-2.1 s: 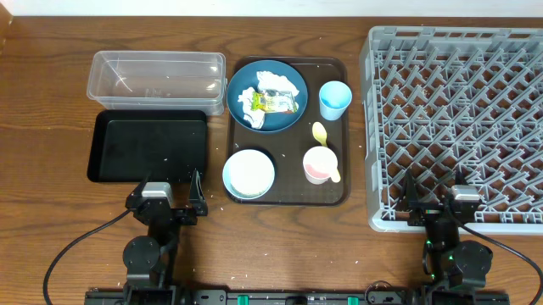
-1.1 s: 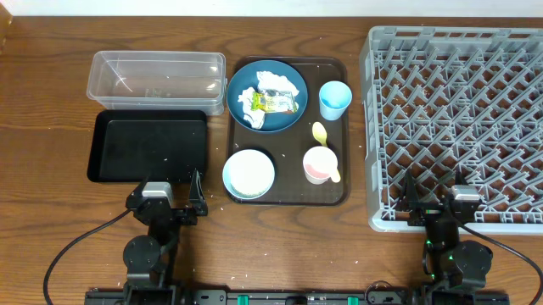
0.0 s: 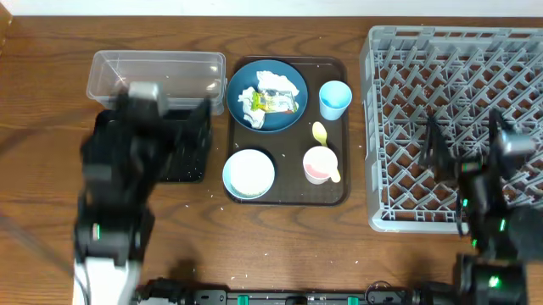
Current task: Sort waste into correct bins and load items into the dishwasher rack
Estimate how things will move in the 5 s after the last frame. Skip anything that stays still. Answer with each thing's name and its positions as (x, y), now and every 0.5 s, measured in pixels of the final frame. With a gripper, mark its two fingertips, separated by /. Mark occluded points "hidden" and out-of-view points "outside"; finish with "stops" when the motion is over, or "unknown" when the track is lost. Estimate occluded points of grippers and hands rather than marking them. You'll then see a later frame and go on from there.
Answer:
green-yellow snack wrapper: (275, 102) (275, 102) (275, 102) hidden hidden (266, 64) (204, 73) (196, 97) hidden (196, 97) (196, 97)
small crumpled white napkin: (251, 108) (251, 108) (251, 108) (253, 109) (252, 103) (248, 78) (183, 79) (175, 86) stops
robot's left gripper: (163, 83)/(212, 91) (231, 55)/(273, 64) (240, 95)/(276, 93) (248, 102)/(262, 99) (255, 91)/(256, 91) (243, 53)/(245, 53) (179, 54)/(180, 54) (163, 64)/(195, 67) (246, 59)/(275, 74) (263, 85)/(288, 100) (277, 96)/(278, 96)
robot's right gripper: (429, 111)/(486, 104) (411, 85)/(457, 83) (405, 94)/(449, 94) (404, 96)/(448, 95) (404, 96)/(448, 95) (404, 96)/(448, 95) (402, 96)/(446, 96) (402, 96)/(446, 96) (402, 97)/(445, 97) stops

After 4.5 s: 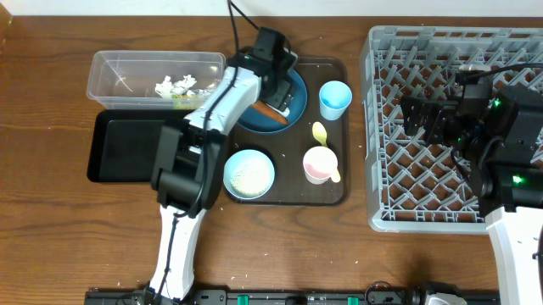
large crumpled white napkin: (273, 92) (276, 79) (278, 66) hidden (198, 83) stops
orange carrot: (266, 108) (266, 108) (266, 108) (266, 108) (266, 108) (266, 108) (266, 108) (265, 109) (238, 121) (196, 140) (162, 157)
robot's left gripper: (263, 85)/(288, 100) (277, 96)/(278, 96) (264, 54)/(265, 54) (192, 68)/(193, 69) (182, 78)/(207, 77) (244, 86)/(272, 80) (250, 114)/(275, 106) (260, 108)/(263, 107) (238, 66)/(243, 64) (136, 126)/(139, 121) (156, 164)/(158, 159)

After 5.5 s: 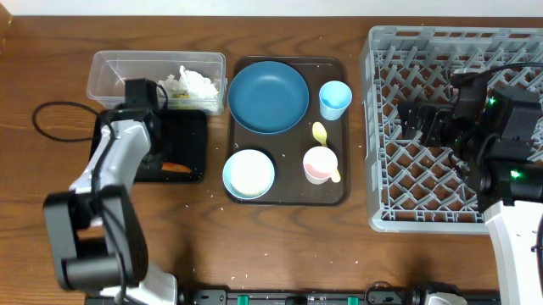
light blue bowl: (249, 175) (249, 175) (249, 175) (249, 175) (249, 175) (245, 165) (231, 161) (193, 148) (179, 136) (183, 128) (176, 124)
white rice: (249, 175) (249, 175) (249, 175) (249, 175) (249, 175) (246, 168) (232, 164) (193, 152) (174, 141) stops
robot's left gripper: (154, 157)/(166, 133) (206, 102)/(234, 93) (265, 156)/(290, 164) (266, 166)/(281, 170) (264, 165)/(277, 168) (269, 170)/(270, 170) (265, 168)/(266, 168) (213, 137)/(214, 137) (190, 123)/(190, 123) (180, 114)/(180, 114) (170, 107)/(170, 107)

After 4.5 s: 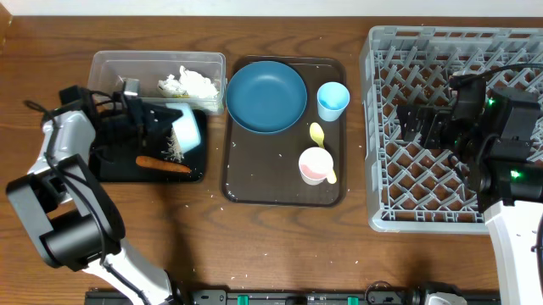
light blue bowl: (183, 128) (176, 124) (169, 122) (166, 123) (184, 125) (231, 137) (256, 163) stops
robot's left gripper: (180, 114)/(180, 114) (170, 107)/(170, 107) (156, 108)/(156, 107) (153, 108)/(152, 108) (160, 104)/(160, 103) (252, 133)/(253, 133) (280, 166)/(282, 166) (249, 144)/(279, 146) (128, 126)/(158, 108) (124, 129)/(154, 111) (125, 132)/(155, 115)
robot's right gripper: (398, 107)/(440, 108) (398, 107)/(440, 109) (398, 108)/(440, 109) (398, 108)/(440, 109) (398, 107)/(440, 109) (399, 105)/(440, 107) (398, 107)/(440, 109) (376, 97)/(415, 95) (265, 126)/(301, 110) (251, 149)/(280, 135) (268, 155)/(287, 148)

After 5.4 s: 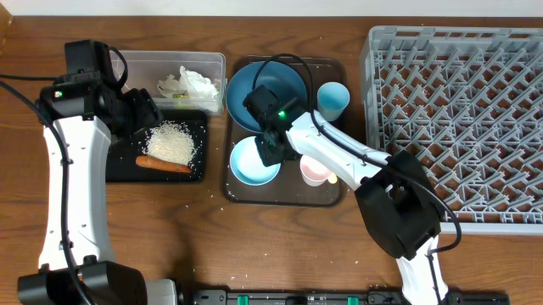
light blue bowl: (255, 161) (249, 141) (314, 59) hidden (438, 18) (430, 32) (420, 46) (408, 61) stops
robot's right gripper: (277, 154)/(277, 154) (274, 128)/(274, 128) (420, 26)/(420, 26) outside (456, 17)/(456, 17) (451, 29)/(451, 29) (400, 43)/(421, 27) (361, 45)/(390, 24) (293, 64)/(321, 52) (278, 102)/(299, 101) (286, 118)/(303, 118)

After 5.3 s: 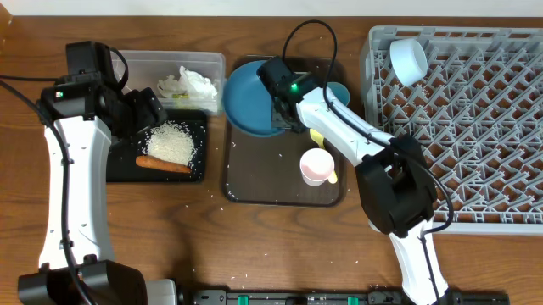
green-yellow snack wrapper: (196, 97) (186, 97) stops
small crumpled white napkin: (175, 86) (165, 86) stops
large crumpled white napkin: (198, 83) (189, 84) stops
dark blue plate: (262, 98) (254, 112) (256, 91) (353, 33) hidden hidden (516, 65) (511, 82) (511, 89) (500, 97) (487, 107)
robot's right gripper: (292, 119)/(297, 119) (294, 115)/(294, 115) (292, 82)/(292, 82) (416, 13)/(416, 13) outside outside outside outside outside (510, 50)/(518, 45) (482, 53)/(502, 45)

